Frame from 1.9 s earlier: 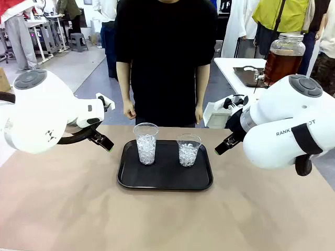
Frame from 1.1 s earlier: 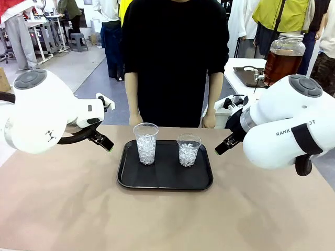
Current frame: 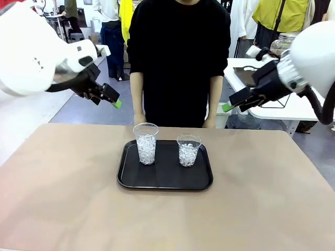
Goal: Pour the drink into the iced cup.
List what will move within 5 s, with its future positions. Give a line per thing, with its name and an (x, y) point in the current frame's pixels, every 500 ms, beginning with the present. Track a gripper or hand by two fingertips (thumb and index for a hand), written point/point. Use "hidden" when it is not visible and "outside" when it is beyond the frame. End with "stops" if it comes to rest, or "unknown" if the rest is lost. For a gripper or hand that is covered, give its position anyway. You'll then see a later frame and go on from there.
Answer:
hand on the left: (145, 127)/(141, 129) (146, 126)/(142, 129) (147, 126)/(143, 129) (147, 126)/(142, 129) (146, 126)/(142, 129) (146, 126)/(142, 129) (147, 126)/(143, 129) (134, 124)/(130, 126) (120, 93)/(115, 97) (164, 88)/(170, 93) (185, 117)/(191, 133)
robot's left gripper: (119, 105)/(100, 102) (113, 100)/(96, 105) (112, 102)/(95, 107) (108, 94)/(92, 104) (97, 89)/(88, 108) (90, 92)/(87, 113) (95, 90)/(92, 112) stops
robot's right gripper: (240, 110)/(223, 108) (245, 109)/(234, 98) (246, 112)/(234, 101) (244, 114)/(236, 96) (246, 114)/(246, 89) (247, 117)/(251, 92) (244, 113)/(248, 88) stops

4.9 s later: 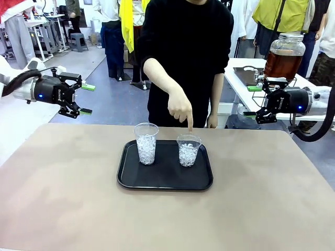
robot's right gripper: (244, 114)/(248, 89) (244, 114)/(248, 89) (241, 112)/(247, 92) (240, 112)/(246, 104) (240, 113)/(246, 105) (238, 114)/(243, 119) (228, 128)/(233, 140) (228, 129)/(233, 142) (225, 131)/(229, 145) (213, 137)/(216, 151) (206, 142)/(209, 155)

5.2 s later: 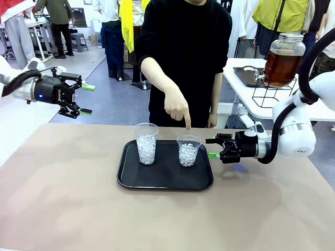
short clear plastic cup with ice: (188, 151) (188, 151) (188, 151) (188, 151) (188, 151) (188, 151) (189, 139) (191, 125) (193, 110) (193, 103) (194, 102)
hand on the left: (183, 115)/(189, 131) (175, 113)/(182, 129) (175, 112)/(183, 128) (155, 93)/(152, 99) (148, 115)/(145, 119) (148, 119)/(145, 123) stops
robot's right gripper: (205, 142)/(207, 156) (201, 141)/(203, 154) (197, 142)/(199, 156) (191, 143)/(193, 157) (186, 144)/(188, 157) (183, 143)/(185, 155) (182, 144)/(182, 154) (183, 135)/(184, 144) (188, 104)/(189, 110) (188, 96)/(189, 102) (188, 96)/(190, 103)

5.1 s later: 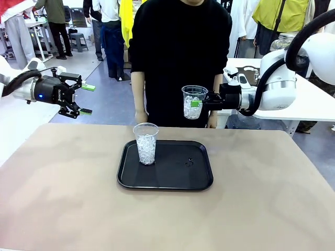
hand on the left: (147, 121)/(143, 124) (164, 99)/(160, 102) (184, 86)/(176, 89) (210, 88)/(192, 90) (206, 90)/(189, 95) (206, 90)/(188, 96) stops
robot's right gripper: (188, 96)/(190, 103) (188, 96)/(190, 103) (188, 96)/(190, 103) (188, 96)/(190, 103) (188, 96)/(190, 103) (188, 96)/(190, 102) (188, 96)/(190, 102) (188, 96)/(190, 102) (188, 96)/(190, 103) (200, 99)/(202, 106) (225, 113)/(228, 123)

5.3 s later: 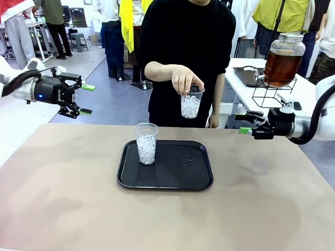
short clear plastic cup with ice: (191, 101) (189, 101) (185, 105) (191, 107) (214, 101) (236, 94) (247, 91) (250, 91) stops
hand on the left: (203, 90)/(187, 94) (201, 90)/(185, 93) (196, 94)/(184, 97) (199, 95)/(196, 101) (223, 88)/(224, 89) (247, 80)/(251, 76) (255, 73)/(260, 71) (258, 72)/(262, 71) (261, 72)/(265, 69) stops
hand on the right: (210, 127)/(214, 128) (208, 127)/(212, 128) (204, 127)/(208, 127) (207, 114)/(211, 116) (223, 103)/(229, 103) (239, 93)/(247, 89) (245, 90)/(252, 84) stops

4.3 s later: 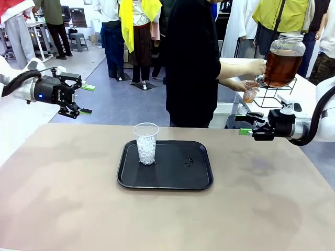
short clear plastic cup with ice: (251, 92) (251, 92) (251, 92) (250, 92) (250, 92) (248, 91) (240, 85) (241, 75) (252, 63) (253, 67) (254, 68)
hand on the left: (263, 72)/(266, 68) (263, 72)/(266, 68) (263, 73)/(266, 68) (262, 72)/(265, 68) (258, 72)/(262, 70) (257, 72)/(262, 69) (251, 79)/(256, 75) (239, 89)/(242, 89) (227, 100)/(227, 105) (222, 104)/(221, 110) (213, 111)/(210, 116)
hand on the right: (247, 91)/(254, 85) (247, 91)/(254, 85) (247, 90)/(254, 85) (247, 90)/(254, 85) (247, 90)/(254, 85) (245, 90)/(252, 84) (236, 84)/(244, 78) (239, 73)/(245, 67) (253, 62)/(255, 57) (257, 67)/(256, 61) (243, 77)/(244, 71)

